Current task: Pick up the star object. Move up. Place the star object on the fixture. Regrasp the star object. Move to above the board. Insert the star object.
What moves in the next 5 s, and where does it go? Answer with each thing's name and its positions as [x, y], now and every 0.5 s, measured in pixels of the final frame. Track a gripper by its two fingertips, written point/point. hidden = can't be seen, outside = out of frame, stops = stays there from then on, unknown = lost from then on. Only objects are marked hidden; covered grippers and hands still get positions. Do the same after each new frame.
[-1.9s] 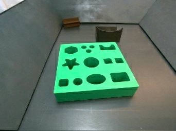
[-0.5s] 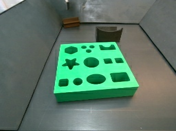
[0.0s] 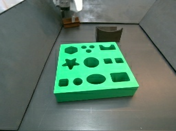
brown star peg: [71, 22] [71, 22] [71, 23] [71, 23] [71, 23] [70, 19] [70, 13] [70, 8] hidden hidden [76, 0]
gripper: [74, 21]/[64, 18] [75, 27]/[66, 23] [74, 27]/[69, 25] [74, 27]/[70, 25] [72, 28]/[68, 26] [72, 24]/[68, 22] [72, 18]/[68, 16] [72, 9]/[67, 7] outside outside [82, 1]/[74, 1]

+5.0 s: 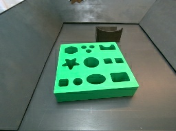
brown star peg: [76, 0] [85, 0] [96, 0] [105, 1] [111, 4] [110, 16] [110, 24] [110, 25] stops
gripper: [82, 1]/[74, 1] [91, 3]/[82, 3] [101, 4]/[92, 4] [109, 3]/[101, 4] [116, 7]/[108, 7] [114, 22]/[107, 22] [114, 31]/[106, 31] [117, 32]/[103, 31] [120, 23]/[103, 22] [123, 10]/[105, 10] [127, 1]/outside

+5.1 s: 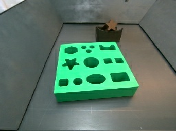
brown star peg: [109, 27] [109, 27] [109, 27] [109, 27] [109, 27] [109, 27] [109, 27] [109, 27] [109, 27] [109, 24] [108, 19]
gripper: [126, 1]/outside [126, 1]/outside [125, 1]/outside outside outside outside outside [118, 12]/[100, 11] [116, 23]/[100, 23] [116, 29]/[100, 29] [112, 29]/[105, 29]

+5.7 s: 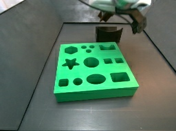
brown star peg: [107, 13] [107, 4] hidden hidden hidden hidden [82, 0] [82, 3] [79, 16] [75, 29] [73, 39]
gripper: [111, 15]/[103, 15] [112, 3]/[103, 3] outside outside outside outside outside outside [87, 12]/[71, 11] [80, 33]/[67, 31] [79, 40]/[67, 38]

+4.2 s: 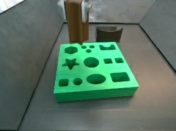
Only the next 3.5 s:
brown star peg: [77, 22] [74, 33] [72, 43] [70, 50] [70, 51] [69, 52] [65, 55] [64, 57]
green board with shaped holes: [94, 70] [94, 70] [94, 70] [94, 70] [94, 70] [94, 70] [90, 71] [88, 72]
gripper: [84, 23]/[70, 21] [80, 35]/[67, 33] [78, 44]/[66, 41] [75, 49]/[65, 46] [73, 52]/[63, 48] [72, 52]/[63, 48] [67, 56]/[57, 52] [67, 57]/[58, 53]

